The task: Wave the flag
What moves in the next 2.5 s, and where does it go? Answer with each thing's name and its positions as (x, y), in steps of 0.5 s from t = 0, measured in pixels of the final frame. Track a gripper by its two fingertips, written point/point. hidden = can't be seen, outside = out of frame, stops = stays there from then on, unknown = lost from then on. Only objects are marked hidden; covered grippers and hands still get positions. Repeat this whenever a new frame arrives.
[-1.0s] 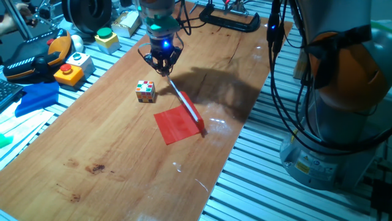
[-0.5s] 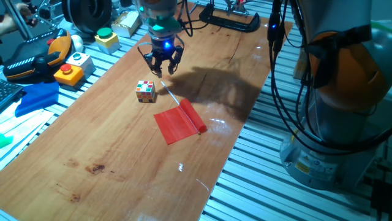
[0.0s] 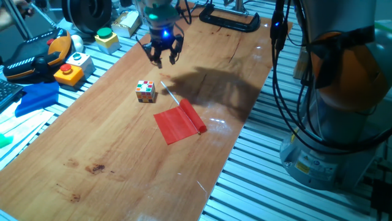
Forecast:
gripper: (160, 66)/(172, 63) (166, 56)/(167, 56) (170, 44)/(170, 44) (169, 30)/(169, 30) stops

